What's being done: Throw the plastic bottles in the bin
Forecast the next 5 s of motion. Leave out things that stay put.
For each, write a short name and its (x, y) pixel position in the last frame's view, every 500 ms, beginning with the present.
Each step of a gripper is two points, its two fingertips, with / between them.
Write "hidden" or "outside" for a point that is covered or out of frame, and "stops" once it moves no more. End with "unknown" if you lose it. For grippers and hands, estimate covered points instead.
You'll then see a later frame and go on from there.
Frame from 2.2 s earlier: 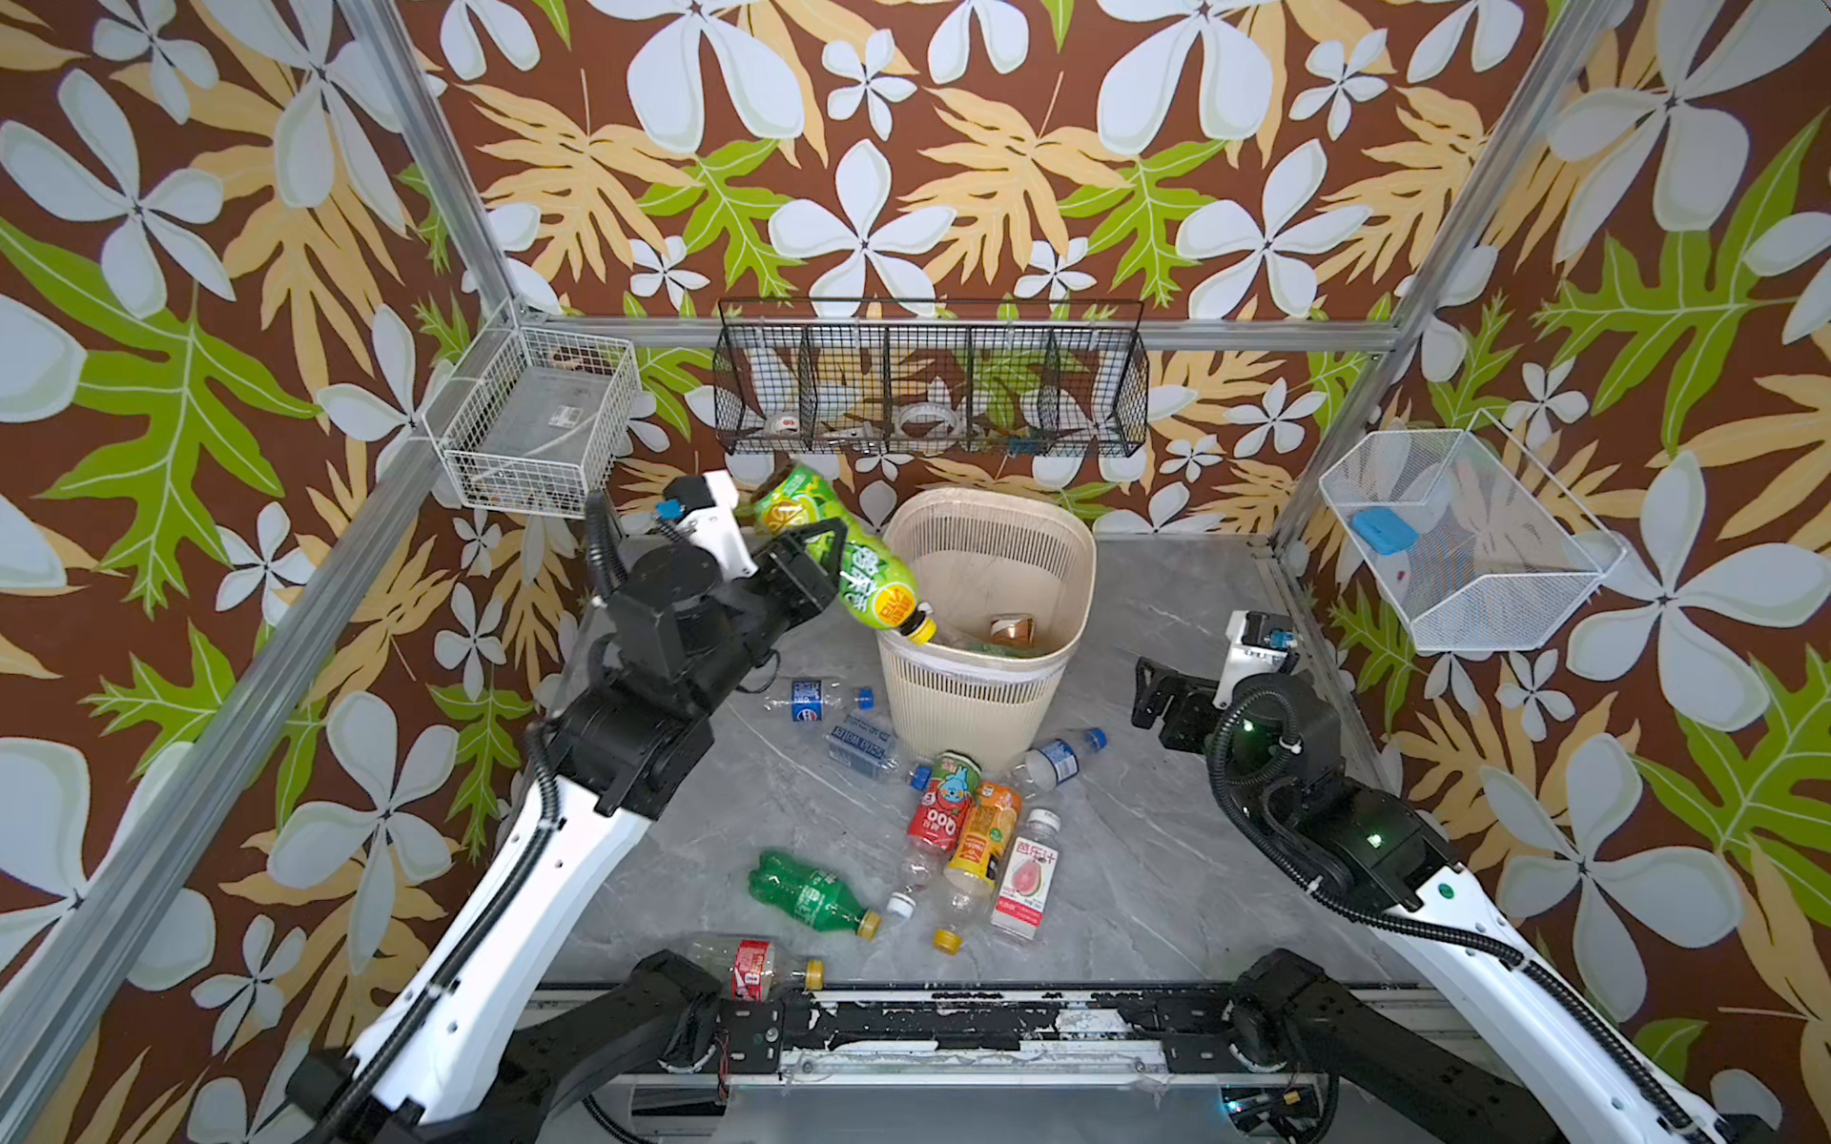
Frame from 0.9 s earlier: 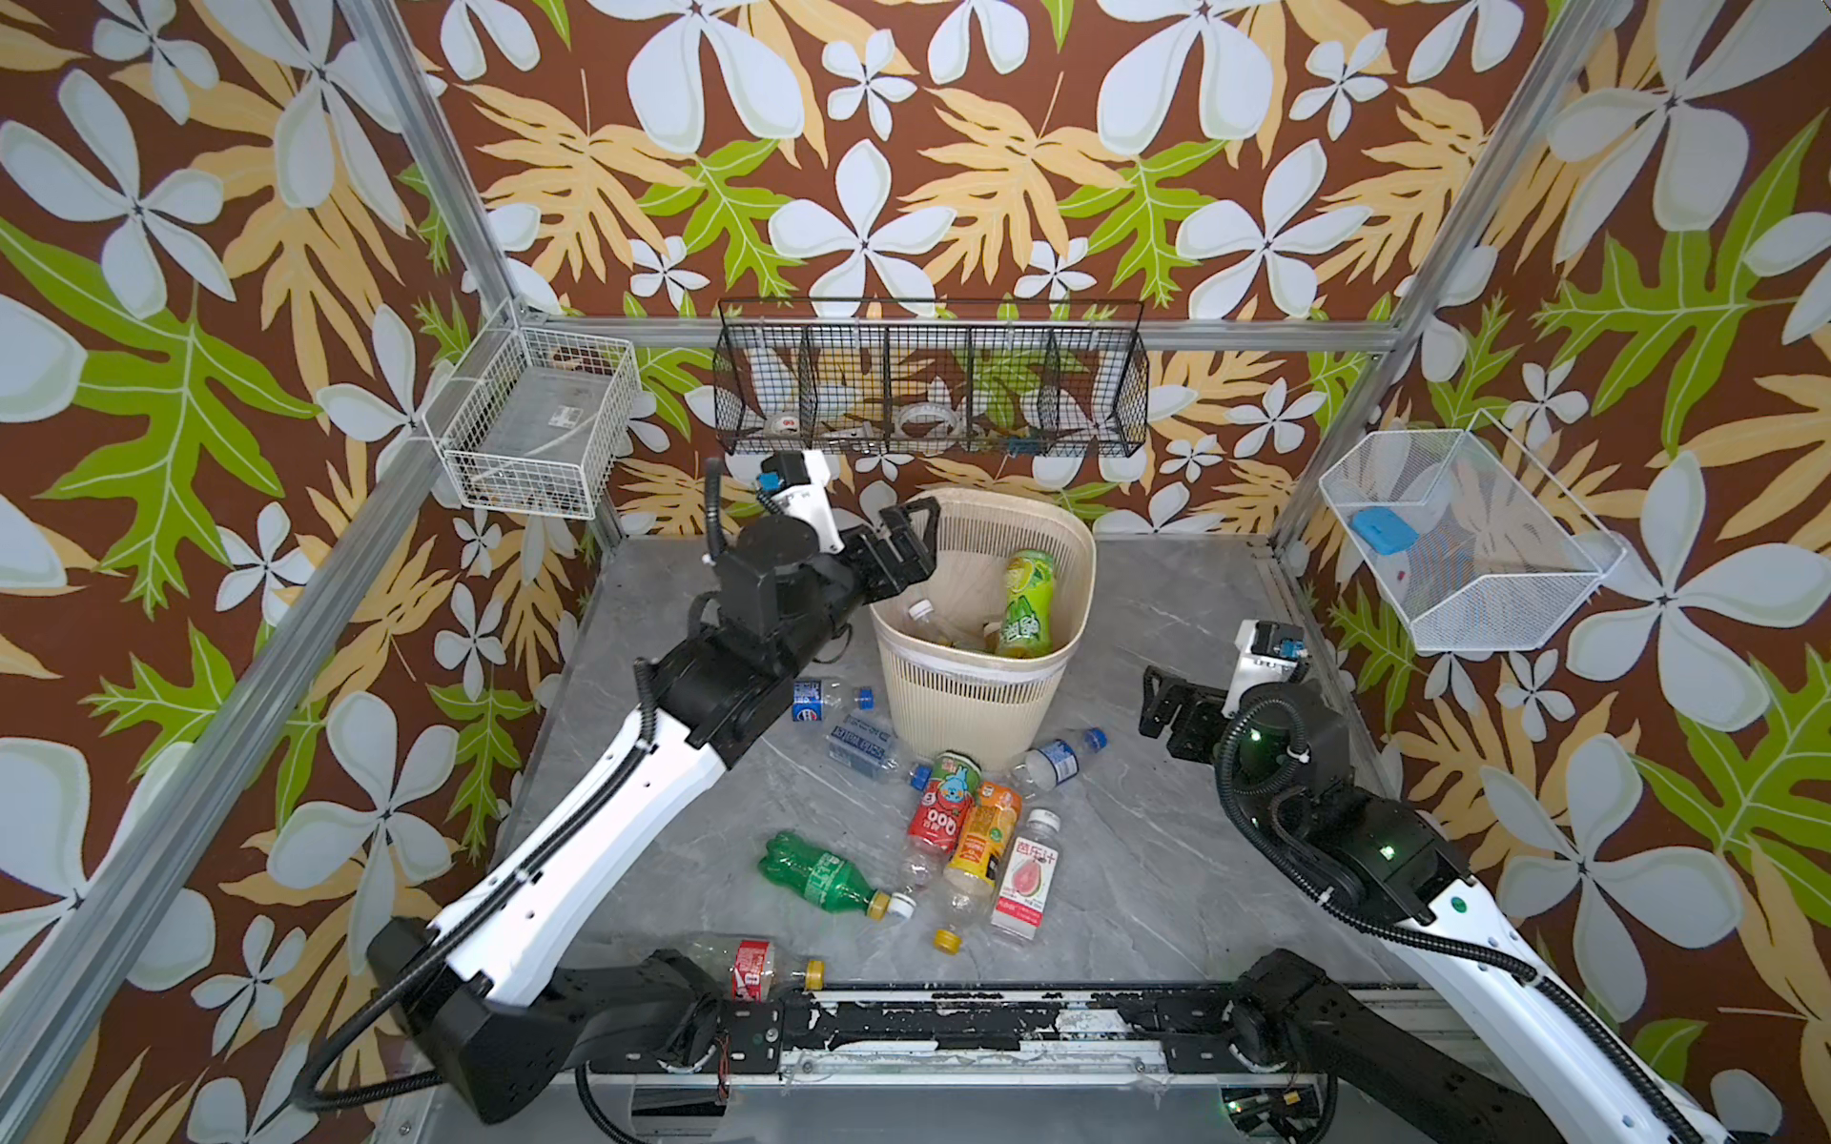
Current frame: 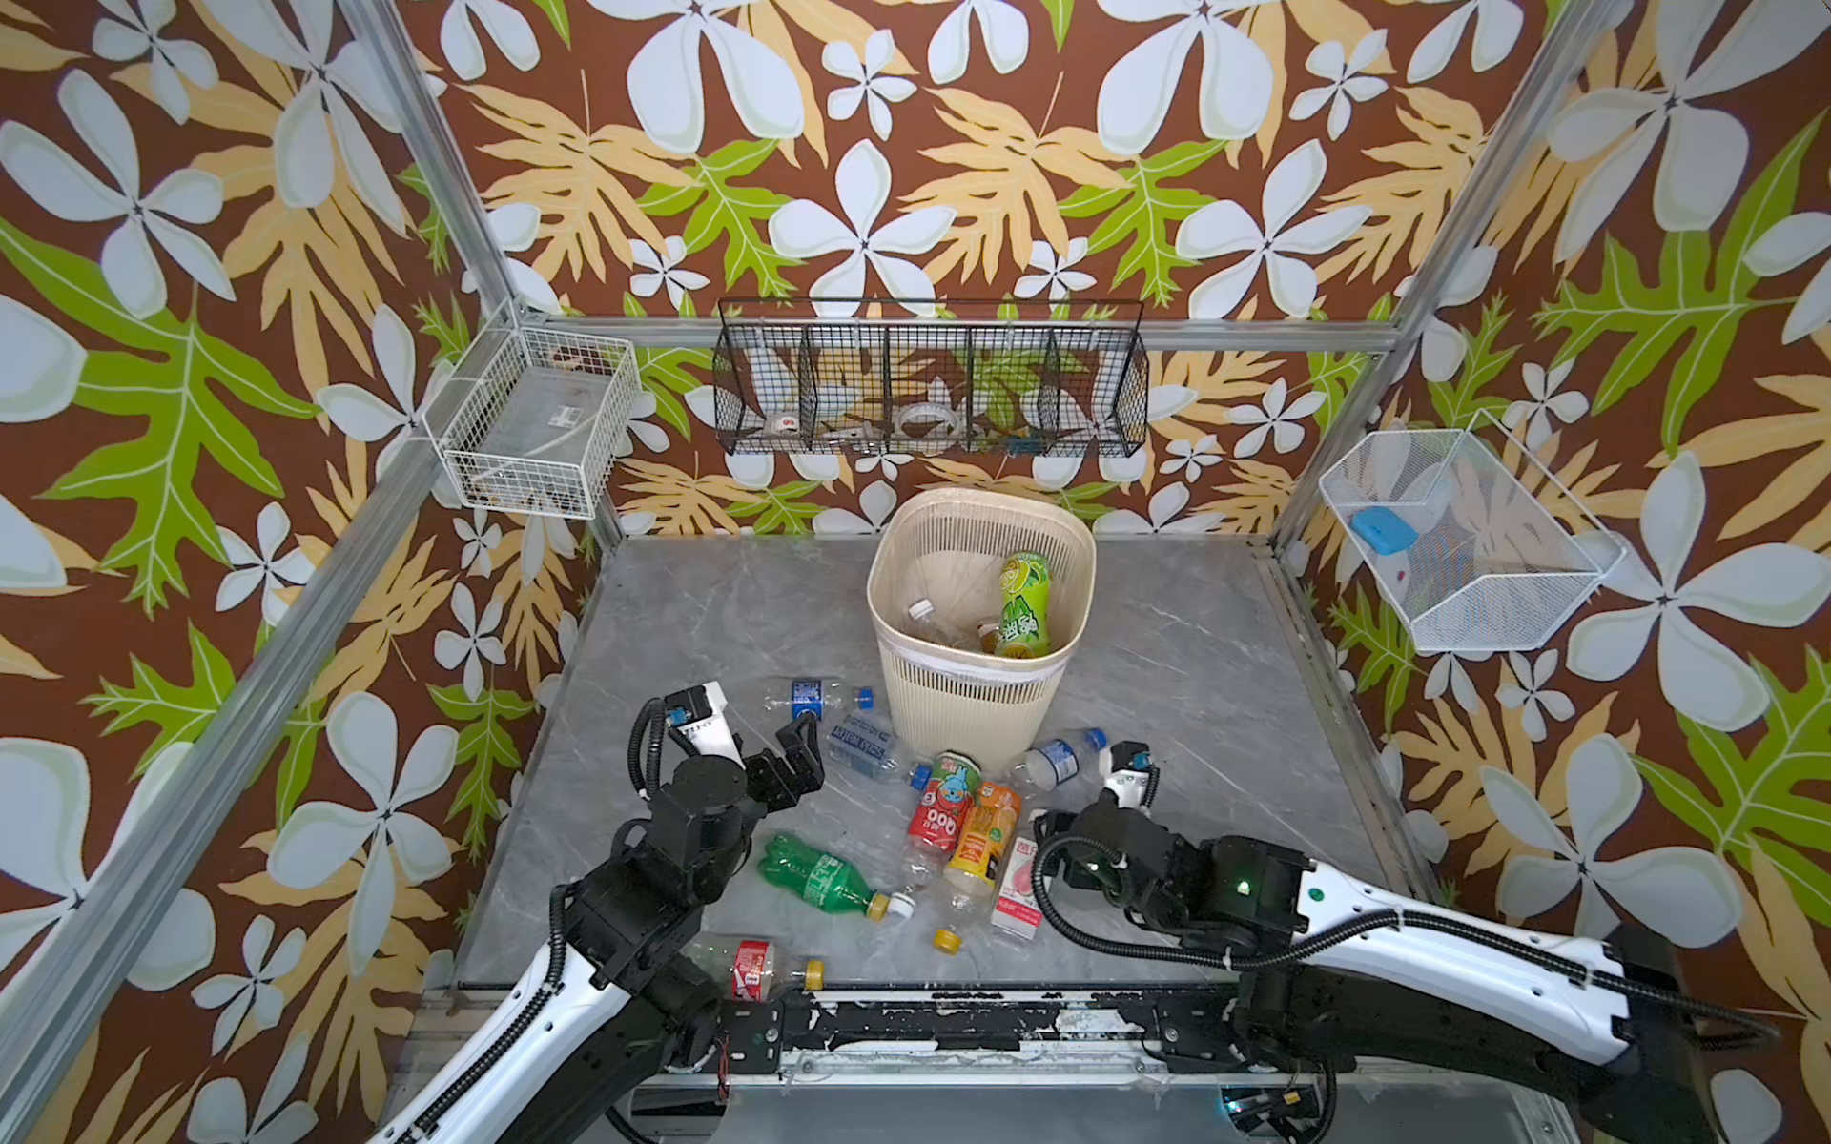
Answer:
pink-label bottle with white cap: (1027, 878) (1027, 878) (1028, 877) (1030, 875) (1074, 776) (1112, 581) (1061, 567) (1024, 603) (976, 626) stops
robot's left gripper: (740, 738)/(811, 717) (728, 755)/(801, 734) (726, 765)/(799, 743) (729, 770)/(801, 746) (731, 776)/(800, 750) (727, 789)/(795, 759) (726, 797)/(794, 767) (726, 798)/(795, 768) (740, 811)/(806, 776) (763, 860)/(816, 822) (775, 880)/(825, 839)
robot's right gripper: (1025, 823)/(1089, 838) (991, 859)/(1054, 878) (991, 861)/(1050, 880) (997, 863)/(1035, 874) (1044, 769)/(1083, 784) (1071, 541)/(1119, 550) (1028, 522)/(1073, 527) (1035, 511)/(1113, 521) (1126, 660)/(1196, 680) (1118, 671)/(1188, 691) (1129, 678)/(1201, 697)

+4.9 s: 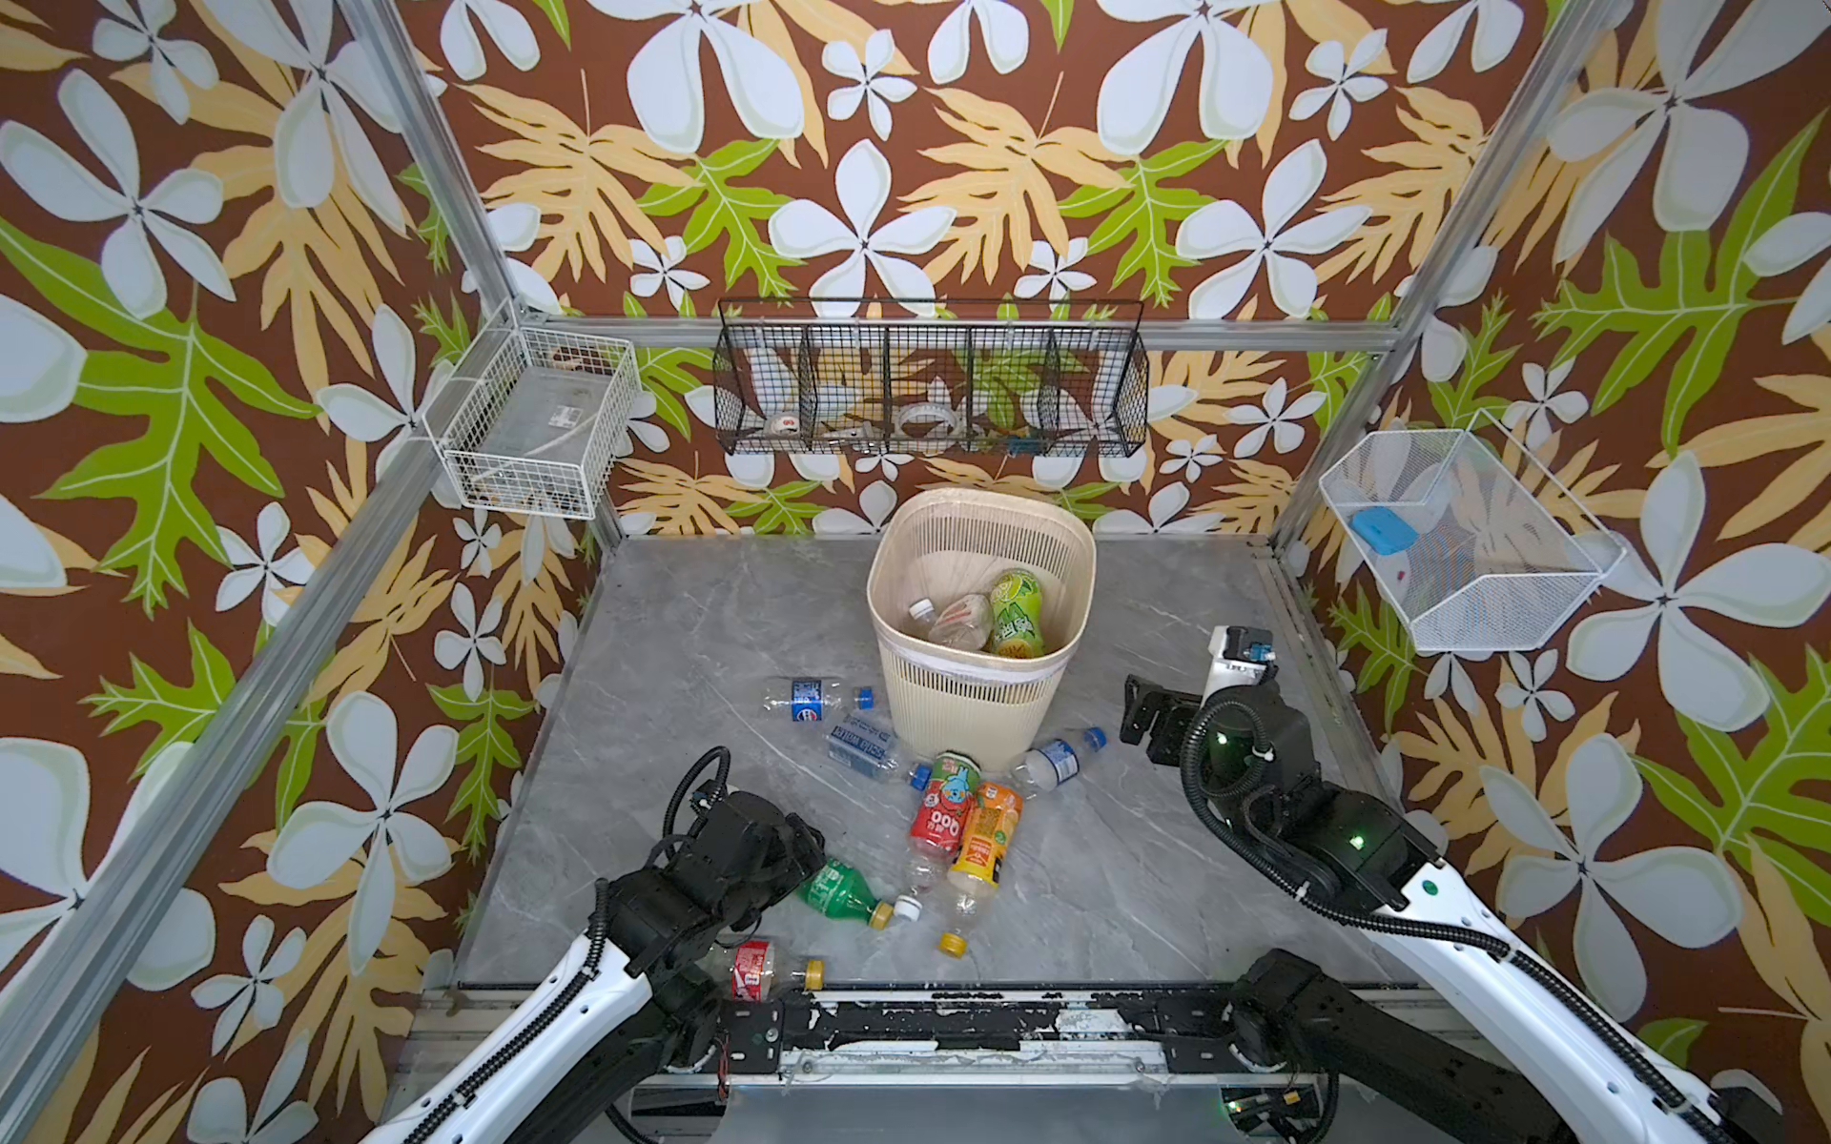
dark green soda bottle: (827, 884) (835, 875) (840, 871) (841, 868) (843, 844) (839, 738) (881, 569) (933, 559) (933, 601) stops
robot's left gripper: (771, 880)/(822, 839) (787, 864)/(835, 823) (770, 892)/(818, 849) (807, 893)/(854, 856) (826, 879)/(858, 852) (814, 772)/(847, 749) (859, 533)/(908, 527) (902, 516)/(949, 523) (850, 509)/(944, 517) (745, 696)/(827, 693) (732, 756)/(808, 749)
robot's right gripper: (1127, 677)/(1199, 696) (1129, 679)/(1202, 698) (1135, 681)/(1208, 701) (1134, 681)/(1206, 702) (1131, 688)/(1204, 708) (1137, 687)/(1210, 707) (1147, 689)/(1221, 711) (1156, 691)/(1230, 714) (1147, 694)/(1219, 717) (1113, 714)/(1172, 737) (990, 819)/(1049, 832)

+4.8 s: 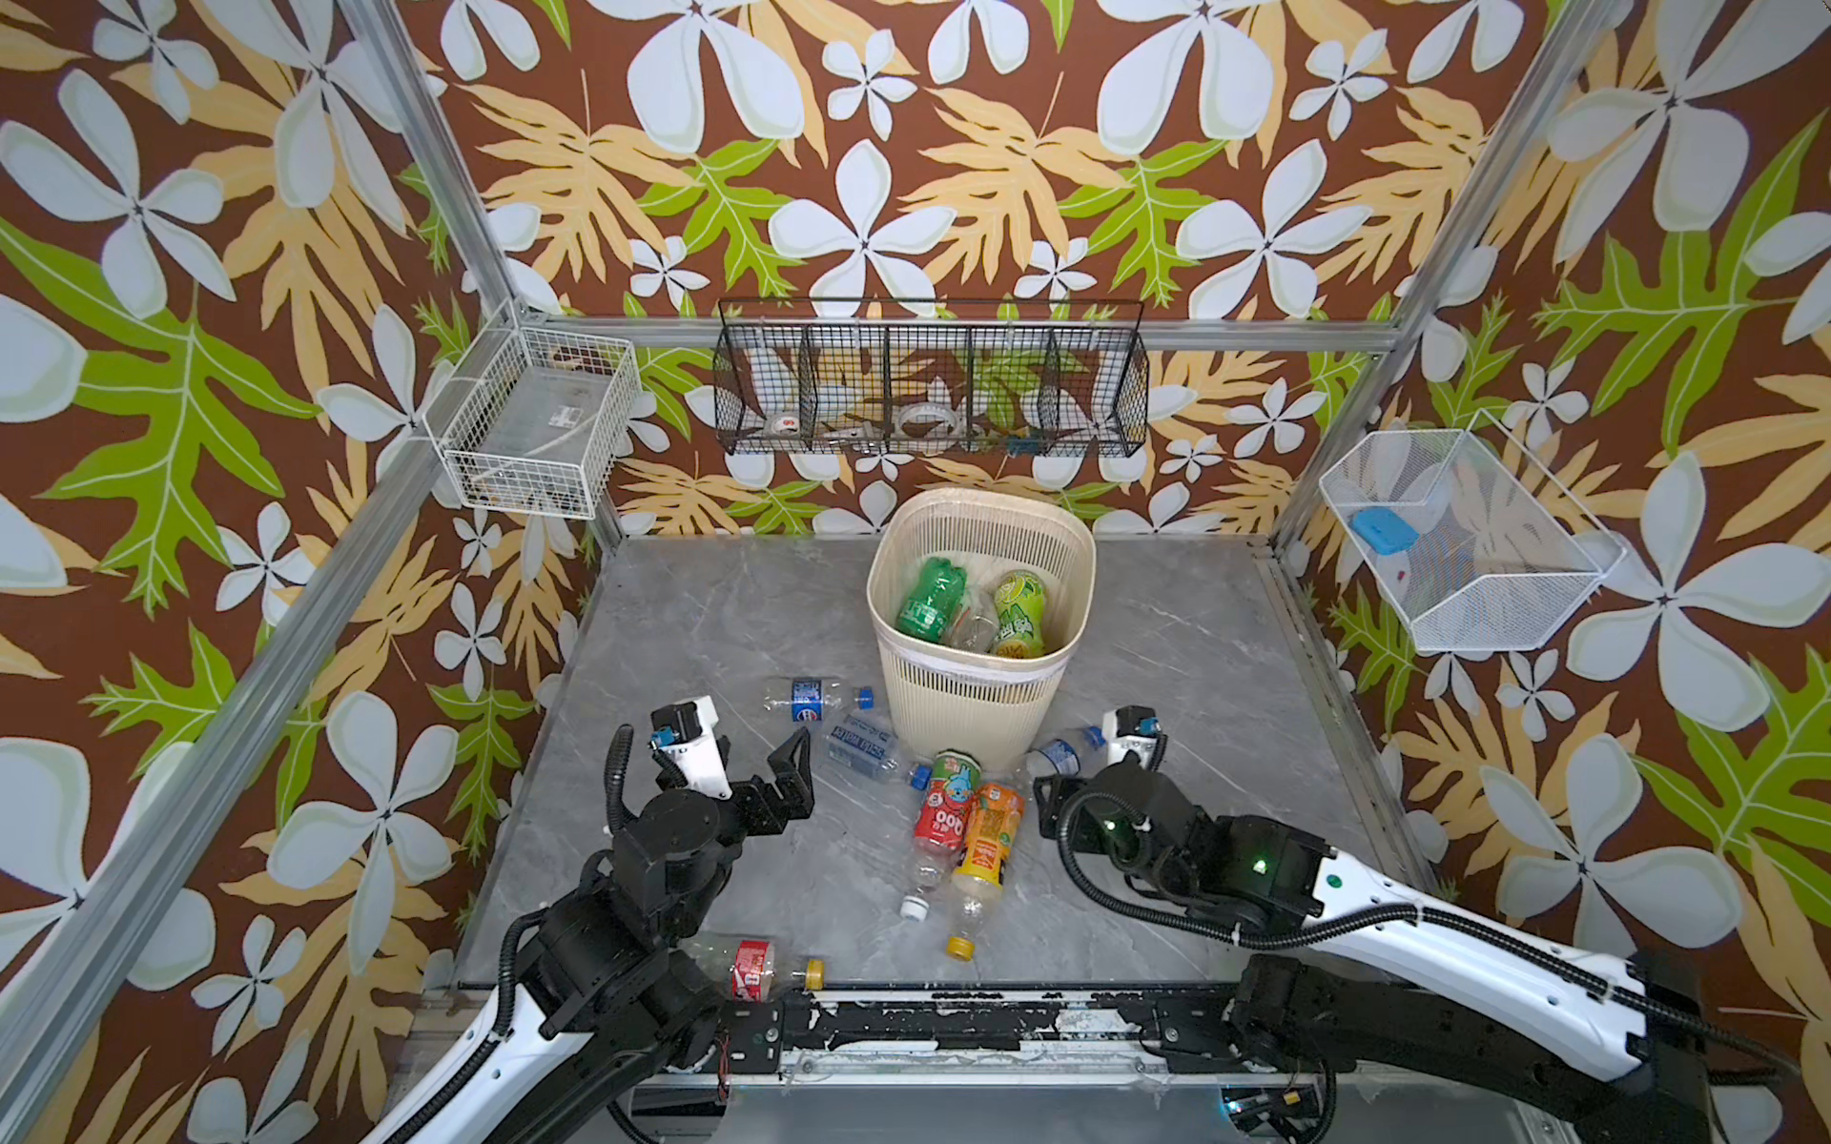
orange-label juice bottle: (984, 858) (984, 858) (984, 858) (987, 857) (1036, 821) (1128, 730) (1075, 659) (1022, 589) (983, 559) (973, 578) (973, 578)
robot's left gripper: (730, 742)/(807, 733) (734, 760)/(809, 753) (731, 765)/(805, 757) (728, 765)/(802, 755) (729, 767)/(804, 755) (730, 768)/(806, 756) (730, 768)/(806, 756) (731, 769)/(807, 757) (731, 769)/(807, 757) (736, 771)/(812, 760) (794, 781)/(860, 782)
robot's right gripper: (1027, 782)/(1085, 796) (969, 837)/(1024, 852) (952, 836)/(1000, 850) (947, 840)/(978, 849) (992, 813)/(1019, 820) (1124, 686)/(1157, 693) (1042, 482)/(1082, 471) (969, 501)/(998, 481) (952, 518)/(1016, 475) (1101, 661)/(1178, 652) (1121, 692)/(1191, 706)

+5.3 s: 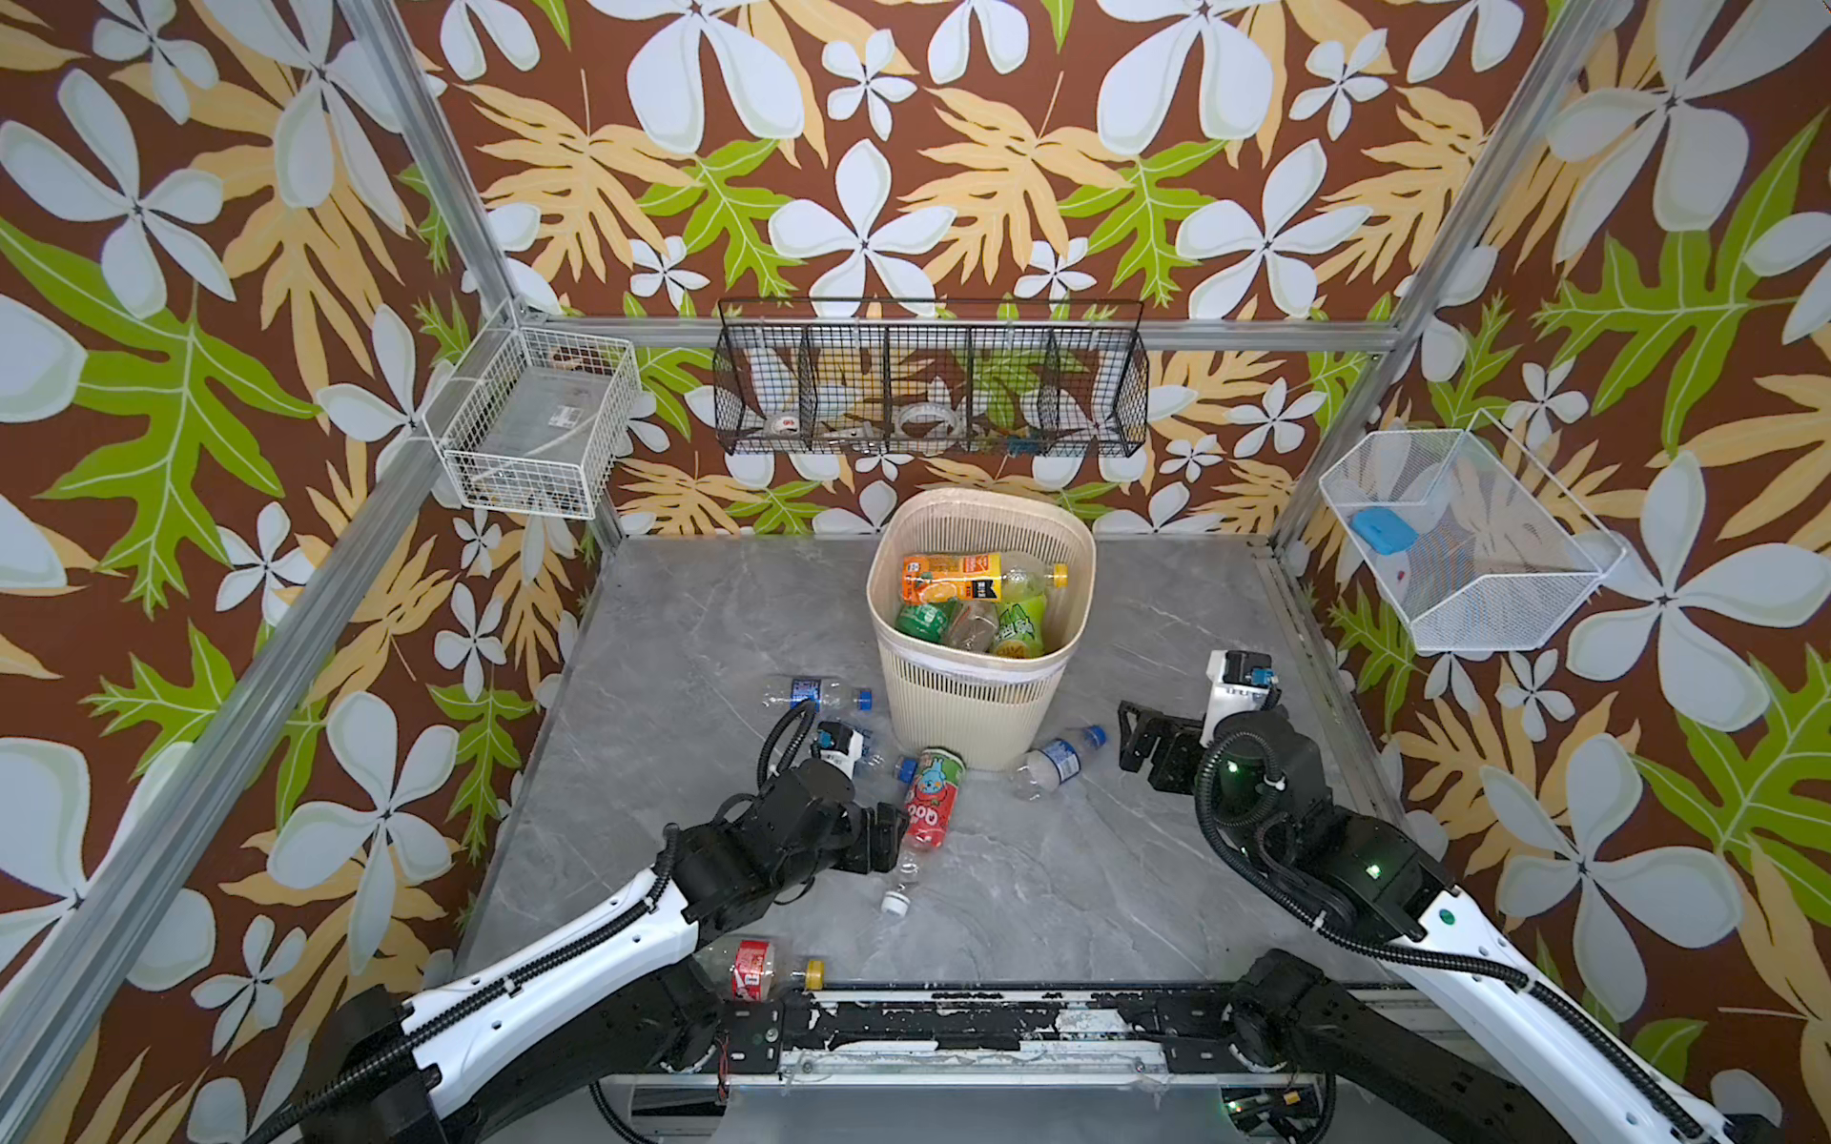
red-label bottle with white cap: (924, 821) (924, 821) (924, 821) (926, 819) (910, 798) (860, 757) (919, 625) (987, 555) (987, 623) (998, 638) (998, 638)
robot's left gripper: (846, 809)/(907, 818) (887, 818)/(949, 831) (895, 817)/(949, 830) (912, 817)/(949, 828) (895, 795)/(930, 808) (837, 759)/(874, 771) (887, 619)/(932, 653) (966, 527)/(995, 569) (951, 511)/(1008, 589) (768, 664)/(854, 685) (739, 742)/(813, 729)
robot's right gripper: (1119, 704)/(1186, 720) (1119, 710)/(1186, 727) (1121, 710)/(1189, 724) (1132, 712)/(1200, 727) (1130, 712)/(1200, 727) (1125, 703)/(1195, 717) (1133, 702)/(1202, 716) (1135, 698)/(1204, 712) (1139, 699)/(1208, 714) (1118, 723)/(1183, 741) (1082, 737)/(1135, 768)

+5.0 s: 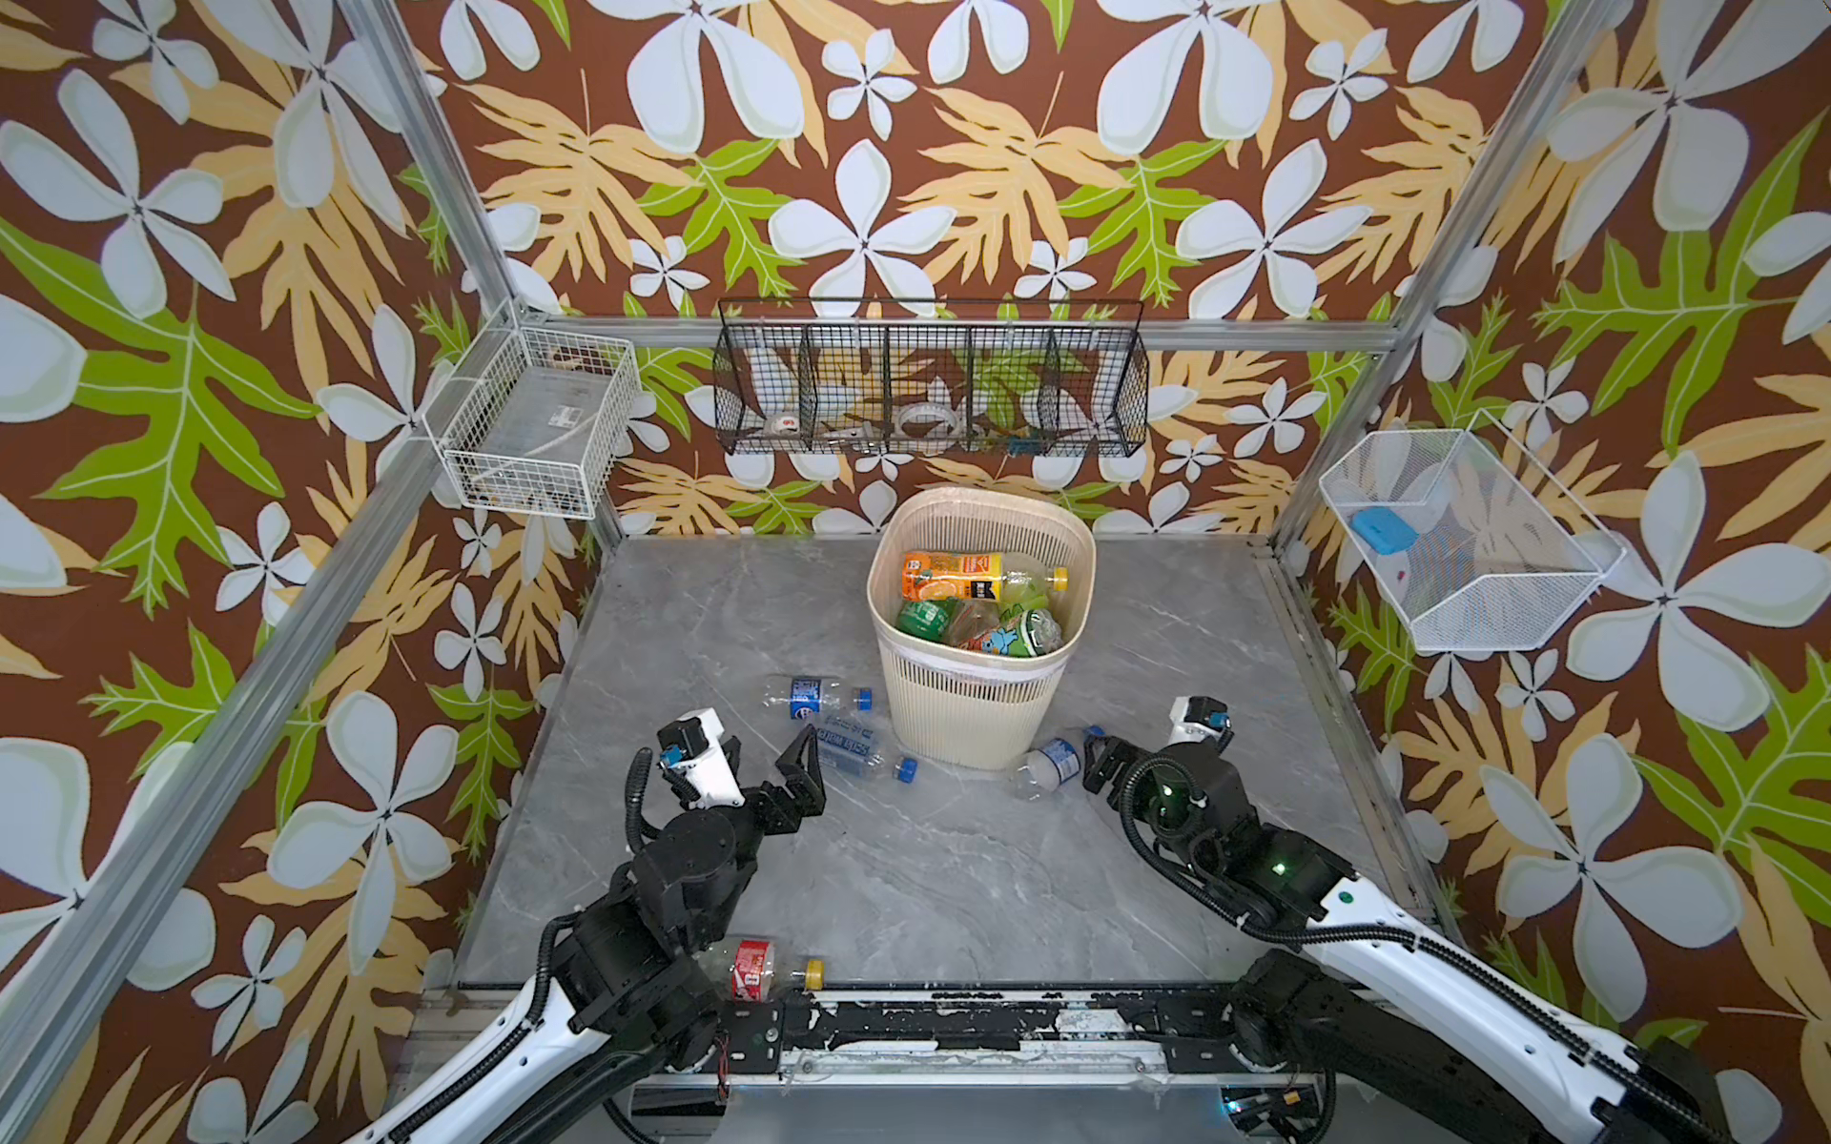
clear water bottle with blue cap: (1050, 764) (1050, 764) (1050, 764) (1080, 741) (1129, 703) (1136, 567) (1079, 519) (1051, 554) (1049, 568) stops
robot's left gripper: (739, 742)/(813, 729) (724, 751)/(794, 727) (732, 758)/(797, 733) (735, 761)/(800, 736) (737, 767)/(802, 743) (734, 771)/(798, 746) (733, 776)/(797, 749) (733, 775)/(797, 749) (748, 778)/(810, 751) (785, 773)/(844, 743) (806, 765)/(867, 737)
robot's right gripper: (1082, 737)/(1135, 768) (1056, 732)/(1103, 768) (1031, 732)/(1079, 767) (1041, 745)/(1065, 764) (1087, 715)/(1110, 731) (1137, 555)/(1169, 565) (1054, 507)/(1091, 509) (1060, 506)/(1140, 509) (1131, 658)/(1200, 675) (1138, 672)/(1206, 692) (1143, 681)/(1211, 698)

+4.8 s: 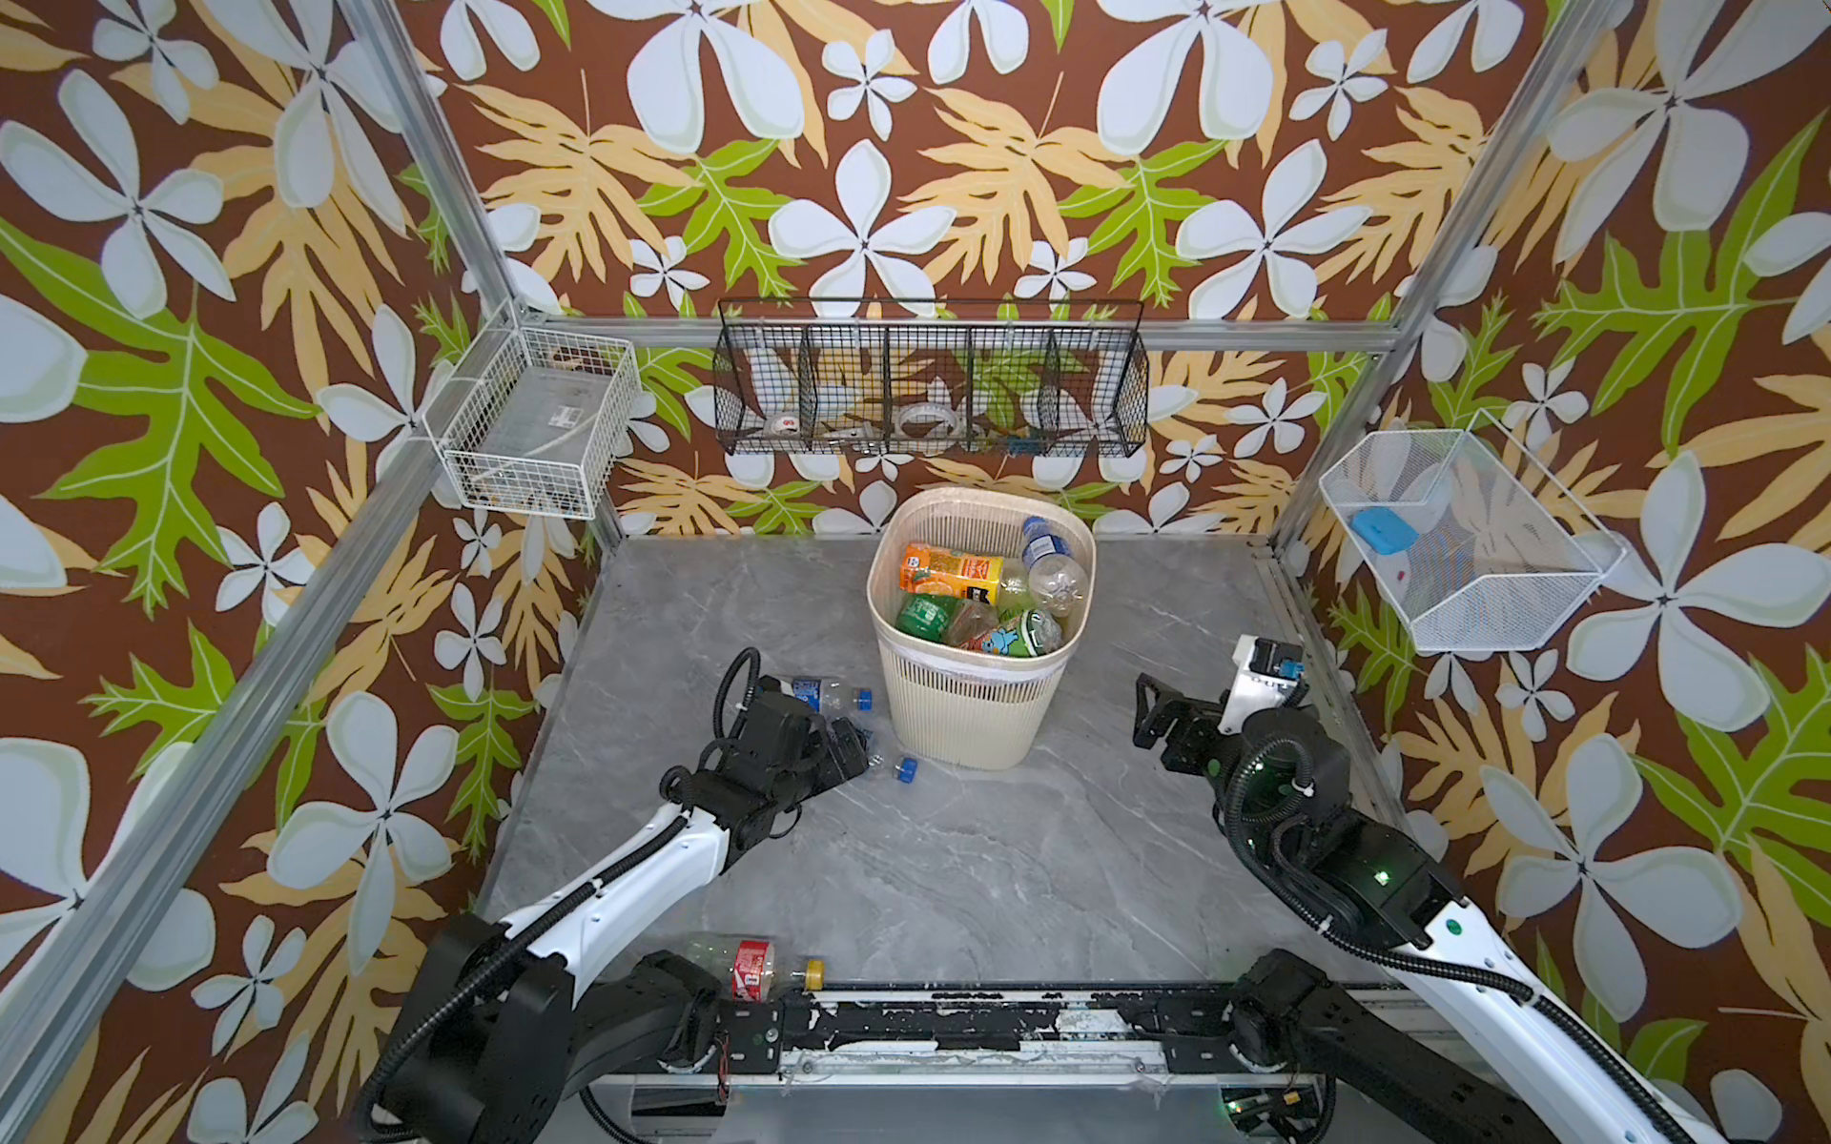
blue-tinted bottle with blue cap: (853, 746) (853, 746) (851, 745) (848, 745) (841, 746) (827, 735) (812, 661) (854, 549) (927, 528) (933, 601) (933, 601)
robot's left gripper: (801, 767)/(862, 737) (813, 759)/(873, 734) (824, 750)/(877, 731) (815, 751)/(877, 731) (824, 757)/(870, 741) (815, 759)/(851, 745) (783, 671)/(818, 661) (832, 540)/(870, 539) (898, 531)/(951, 537) (813, 538)/(900, 548) (743, 673)/(827, 678)

